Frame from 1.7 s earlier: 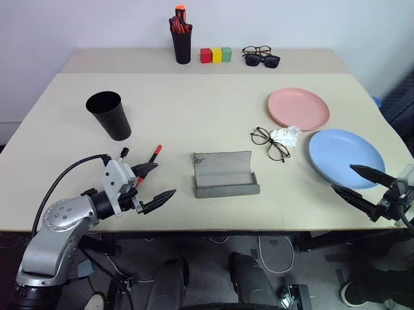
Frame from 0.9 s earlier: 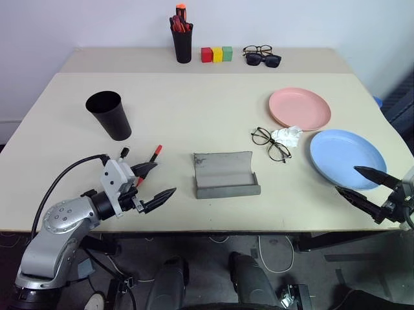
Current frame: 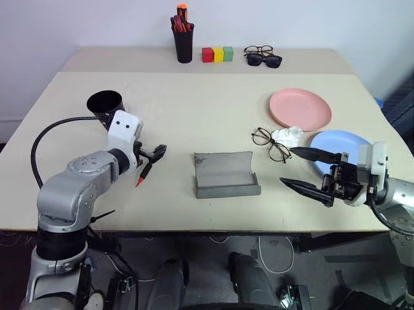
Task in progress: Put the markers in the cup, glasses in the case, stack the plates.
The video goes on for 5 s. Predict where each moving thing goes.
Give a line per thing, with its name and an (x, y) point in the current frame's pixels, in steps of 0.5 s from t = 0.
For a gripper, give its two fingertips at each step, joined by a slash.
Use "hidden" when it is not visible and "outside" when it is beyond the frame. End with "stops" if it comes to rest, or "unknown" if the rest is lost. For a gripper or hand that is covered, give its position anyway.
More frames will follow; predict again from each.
red and black marker: (148, 167) (148, 167) (148, 167) (149, 166) (154, 165) (121, 101) (90, 50) (95, 72) (103, 106) stops
blue plate: (347, 159) (347, 159) (347, 159) (349, 160) (352, 162) (355, 163) (355, 163) (353, 162) (351, 161) stops
left gripper: (135, 136)/(166, 146) (131, 144)/(161, 149) (128, 153)/(156, 153) (135, 155)/(156, 155) (148, 157)/(158, 158) (118, 99)/(124, 100) (87, 48)/(93, 49) (96, 62)/(114, 64) (113, 90)/(152, 92) (119, 120)/(147, 129) (109, 140)/(131, 146)
right gripper: (289, 149)/(279, 178) (281, 148)/(271, 177) (272, 147)/(263, 176) (274, 149)/(265, 178) (278, 152)/(269, 181) (268, 140)/(258, 168) (257, 128)/(248, 154) (261, 128)/(251, 154) (269, 128)/(257, 154) (268, 132)/(256, 156) (266, 135)/(254, 159)

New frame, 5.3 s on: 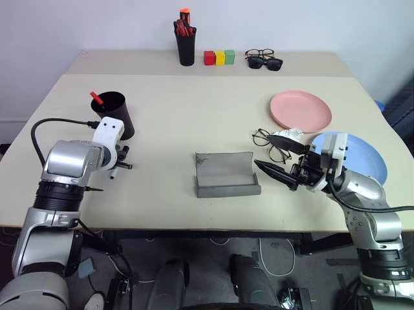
white marker with black cap: (120, 162) (122, 165) (158, 145) (113, 47) (101, 63) hidden (120, 114) (118, 115) (120, 115) stops
gray glasses case: (227, 175) (227, 175) (230, 175) (230, 175) (230, 175) (230, 175) (228, 175) (226, 175) (229, 173) (232, 169) (233, 166)
left gripper: (106, 150)/(124, 155) (122, 155)/(128, 157) (162, 134)/(168, 138) (110, 41)/(116, 41) (96, 58)/(103, 58) (87, 79)/(117, 81) (188, 108)/(209, 122) (220, 172)/(222, 191) (223, 182)/(225, 195) (225, 185)/(227, 192) (226, 180)/(228, 191)
right gripper: (265, 136)/(254, 160) (264, 141)/(257, 169) (259, 143)/(255, 170) (251, 121)/(242, 147) (249, 121)/(240, 147) (255, 121)/(245, 147) (283, 143)/(271, 165) (327, 179)/(309, 197) (331, 178)/(309, 195) (329, 170)/(308, 188) (324, 168)/(304, 186)

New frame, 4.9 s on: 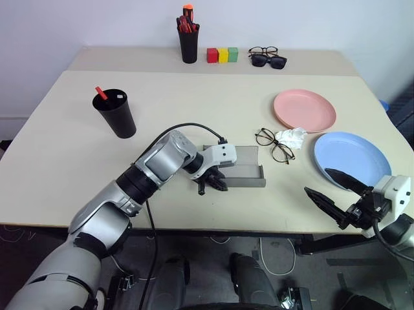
red and black marker: (109, 103) (108, 104) (104, 105) (101, 106) (97, 107) stops
white marker with black cap: (122, 114) (121, 114) (118, 115) (116, 116) (112, 117) stops
gray glasses case: (233, 167) (232, 163) (229, 162) (228, 162) (225, 162) stops
round thin-framed glasses: (275, 145) (274, 145) (271, 144) (270, 144) (267, 143) (262, 142) (260, 139) (258, 128) (223, 144) (220, 154) (222, 167)
blue plate: (353, 162) (351, 161) (348, 159) (347, 159) (343, 156) (341, 155) (341, 155) (340, 155) (342, 156) stops
crumpled white tissue: (290, 138) (290, 138) (287, 137) (285, 136) (282, 135) (281, 135) (280, 136) (279, 136) (282, 135) stops
left gripper: (226, 181)/(228, 191) (221, 169)/(224, 187) (200, 150)/(204, 172) (189, 168)/(191, 191) (184, 176)/(186, 199) (182, 176)/(185, 199) (181, 174)/(186, 197) (183, 172)/(189, 194) (176, 173)/(181, 194) (167, 178)/(172, 201) (159, 177)/(162, 200)
right gripper: (325, 169)/(304, 187) (317, 162)/(299, 179) (295, 146)/(283, 161) (278, 140)/(269, 155) (267, 137)/(260, 151) (259, 138)/(254, 146) (255, 135)/(253, 138) (255, 123)/(254, 127) (220, 140)/(219, 144) (217, 150)/(217, 155) (224, 154)/(223, 171)

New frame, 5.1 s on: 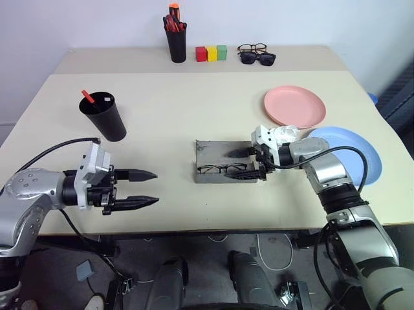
red and black marker: (95, 107) (102, 105) (108, 103) (109, 103) (110, 103) (110, 103) (108, 104) (108, 104) (108, 104) (105, 105) (102, 105)
white marker with black cap: (111, 117) (117, 115) (121, 114) (122, 113) (124, 113) (123, 113) (122, 114) (122, 114) (122, 114) (119, 115) (116, 116)
gray glasses case: (225, 162) (229, 163) (233, 163) (235, 165) (237, 171) (239, 180) (239, 181) stops
round thin-framed glasses: (223, 170) (227, 170) (230, 170) (232, 172) (235, 175) hidden hidden hidden hidden hidden hidden
blue plate: (344, 156) (349, 160) (352, 162) (354, 163) (355, 163) (353, 163) (352, 161) (351, 158) (350, 155) (342, 126) (304, 89)
crumpled white tissue: (284, 135) (288, 137) (292, 139) (293, 139) (293, 140) (292, 140) (291, 139) (291, 139) (290, 138) (288, 138) (287, 138)
left gripper: (158, 176)/(160, 199) (190, 141)/(192, 151) (211, 132)/(213, 135) (217, 138)/(218, 141) (218, 149)/(220, 153) (225, 167)/(225, 171) (256, 149)/(255, 158) (254, 148)/(253, 165) (252, 147)/(252, 173) (247, 145)/(250, 177) (235, 141)/(241, 172)
right gripper: (226, 155)/(224, 175) (282, 182)/(274, 203) (322, 201)/(308, 224) (324, 191)/(309, 214) (316, 174)/(301, 198) (322, 172)/(304, 192) (340, 166)/(321, 179) (335, 162)/(321, 172) (329, 158)/(321, 164) (317, 136)/(313, 140) (283, 103)/(279, 108)

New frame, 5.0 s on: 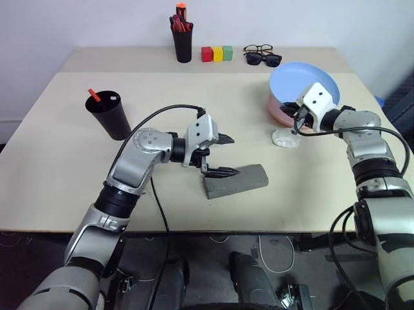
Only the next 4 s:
blue plate: (304, 89) (295, 92) (294, 103) stops
crumpled white tissue: (287, 138) (285, 137) (282, 136) (284, 136) (285, 132) (286, 127) (289, 112) (292, 105) (293, 102)
left gripper: (235, 141)/(241, 172) (216, 143)/(226, 171) (212, 142)/(224, 169) (210, 140)/(222, 167) (208, 140)/(221, 167) (207, 140)/(220, 166) (198, 140)/(213, 164) (183, 139)/(202, 161) (176, 139)/(197, 161)
right gripper: (283, 103)/(279, 108) (275, 103)/(270, 109) (282, 108)/(269, 120) (292, 118)/(275, 134) (293, 123)/(278, 134) (293, 129)/(280, 134) (302, 111)/(289, 113) (316, 95)/(300, 96) (325, 90)/(302, 100)

